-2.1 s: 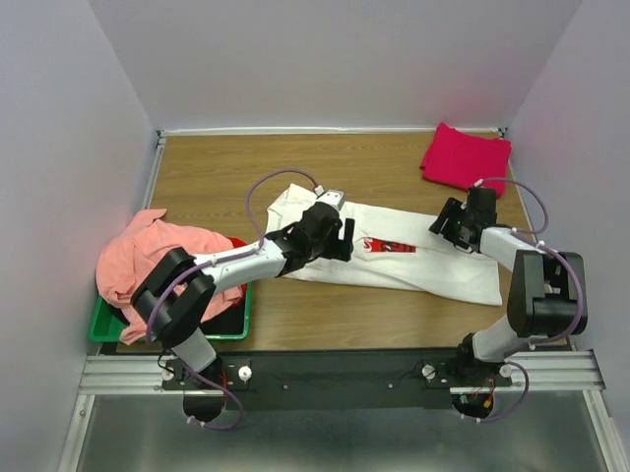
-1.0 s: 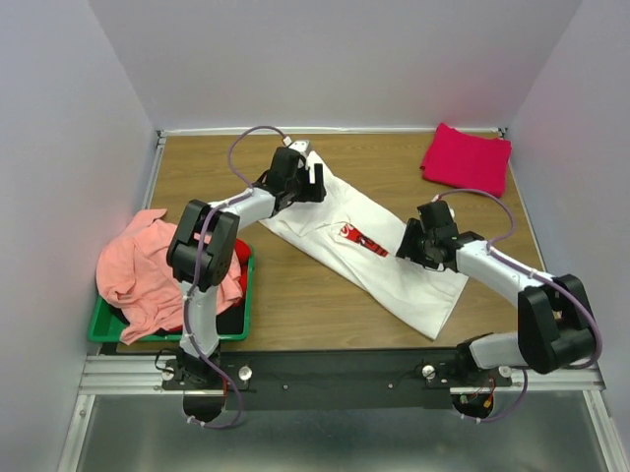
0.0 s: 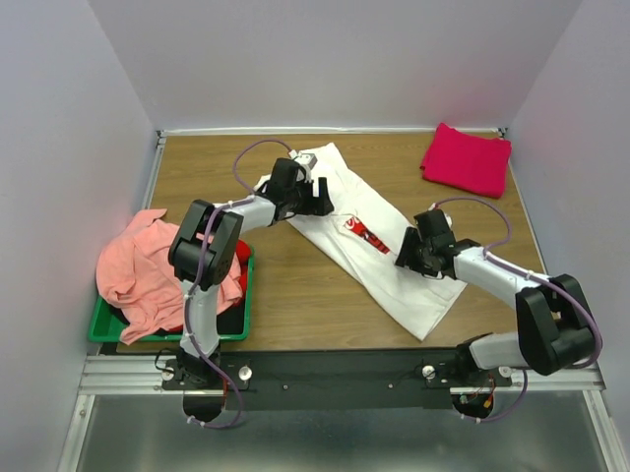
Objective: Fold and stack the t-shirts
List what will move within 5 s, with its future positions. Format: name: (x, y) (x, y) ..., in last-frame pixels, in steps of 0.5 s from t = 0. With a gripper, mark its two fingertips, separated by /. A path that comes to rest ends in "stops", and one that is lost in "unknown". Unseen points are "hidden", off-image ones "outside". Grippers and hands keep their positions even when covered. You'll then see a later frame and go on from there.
white t-shirt with red print: (366, 241) (364, 244) (361, 245) (359, 245) (350, 243) (341, 242) stops
robot's left gripper: (310, 205)/(332, 207) (311, 191)/(331, 192) (305, 180)/(326, 183) (310, 193)/(330, 195) (314, 183)/(332, 184) (314, 181)/(332, 184) (297, 157)/(321, 161) (300, 254)/(322, 259) (296, 285)/(319, 288) (292, 305)/(313, 308) (293, 328)/(305, 329)
robot's right gripper: (396, 263)/(416, 269) (373, 278)/(392, 283) (367, 283)/(388, 286) (377, 298)/(398, 302) (358, 303)/(378, 307) (333, 310)/(354, 312) (348, 296)/(373, 299) (382, 314)/(405, 318) (392, 323)/(406, 326) (391, 329)/(398, 330) (394, 330)/(395, 330)

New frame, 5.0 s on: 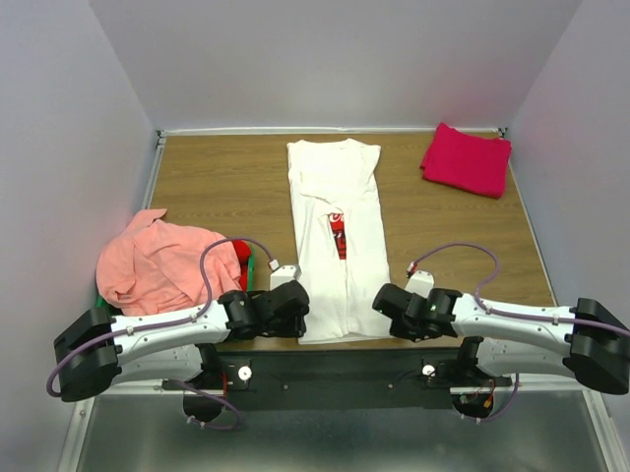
white t-shirt with red print: (341, 242) (341, 242) (341, 242) (339, 244) (338, 239) (336, 224) (335, 213) (336, 205) (336, 200) stops
robot's left gripper: (293, 328)/(305, 329) (297, 338)/(309, 339) (307, 341)/(307, 341) (312, 342)/(312, 342) (321, 319)/(321, 319) (315, 282)/(315, 282) (300, 238)/(300, 238) (302, 203)/(302, 203) (296, 195)/(306, 194) (279, 198)/(303, 196) (284, 230)/(307, 230)
robot's right gripper: (394, 330)/(395, 330) (395, 330)/(395, 330) (394, 330)/(394, 330) (392, 329)/(392, 329) (382, 306)/(382, 306) (373, 270)/(373, 270) (372, 226)/(372, 226) (376, 205)/(376, 205) (373, 197)/(376, 197) (368, 191)/(393, 194) (376, 239)/(395, 242)

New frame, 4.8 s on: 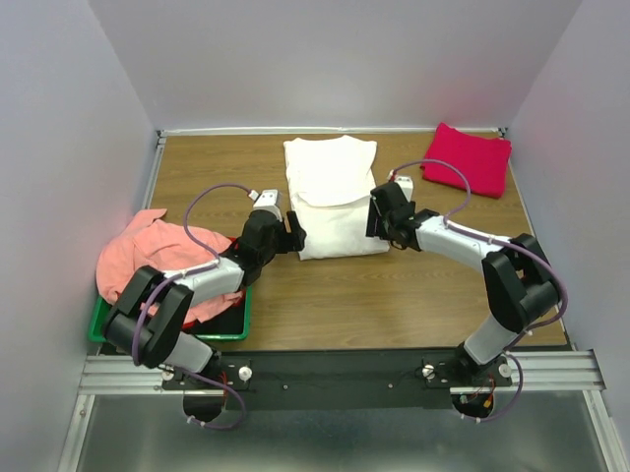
white t-shirt with red print: (336, 199) (336, 199) (336, 199) (336, 199) (336, 199) (336, 199) (336, 215) (339, 224) (341, 223) (342, 217) (341, 208)
robot's left gripper: (282, 232)/(305, 232) (283, 238)/(305, 238) (285, 247)/(304, 247) (294, 259)/(309, 259) (303, 256)/(309, 256) (303, 253)/(303, 253) (307, 250)/(307, 250) (318, 260)/(318, 260) (327, 255)/(327, 255) (315, 227)/(315, 227) (300, 199)/(300, 199)
robot's right gripper: (372, 229)/(395, 231) (379, 244)/(392, 246) (382, 248)/(383, 248) (382, 248)/(383, 248) (382, 248)/(383, 248) (385, 246)/(385, 246) (391, 242)/(391, 242) (401, 235)/(401, 235) (399, 214)/(399, 214) (387, 176)/(387, 176) (370, 153)/(370, 153)

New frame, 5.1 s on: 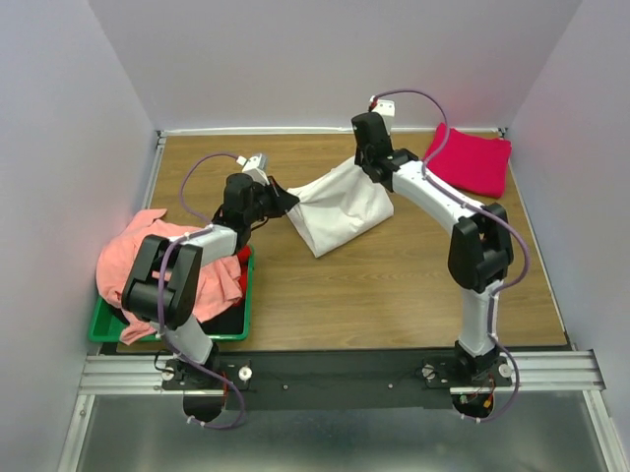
white t-shirt with red print: (341, 206) (338, 205) (336, 204) (336, 204) (336, 204) (336, 204) (334, 204) (335, 203) (348, 191) (391, 160) (416, 150)
robot's left gripper: (297, 197)/(297, 197) (289, 189)/(290, 189) (271, 195)/(290, 192) (280, 215)/(300, 212) (289, 212)/(298, 210) (294, 213)/(294, 213) (294, 214)/(294, 214) (292, 214)/(297, 213) (282, 200)/(301, 200) (276, 204)/(296, 204) (274, 207)/(294, 206)
robot's right gripper: (367, 153)/(367, 153) (357, 152)/(360, 152) (355, 151)/(383, 151) (365, 177)/(388, 177) (364, 185)/(383, 184) (362, 191)/(376, 192) (353, 193)/(363, 194) (352, 201)/(352, 201) (374, 185)/(374, 185) (412, 154)/(412, 154) (438, 137)/(438, 137)

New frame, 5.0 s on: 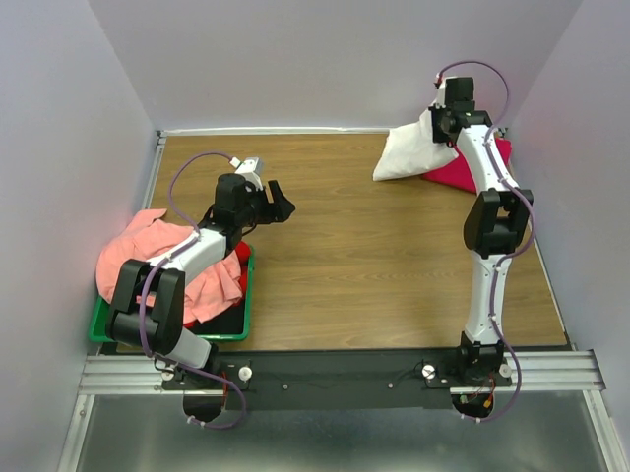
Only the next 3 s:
white t-shirt with red print: (416, 150) (437, 138) (452, 129) (460, 137) (465, 153) (467, 159) (467, 159)
robot's left gripper: (274, 207)/(294, 206) (273, 211)/(294, 210) (273, 212)/(294, 212) (273, 213)/(293, 212) (266, 200)/(288, 200) (244, 191)/(270, 192) (231, 197)/(258, 197)
robot's right gripper: (438, 137)/(438, 137) (453, 124)/(453, 124) (469, 115)/(469, 115) (481, 124)/(486, 123) (482, 149)/(514, 151) (460, 177)/(491, 186) (430, 209)/(457, 218)

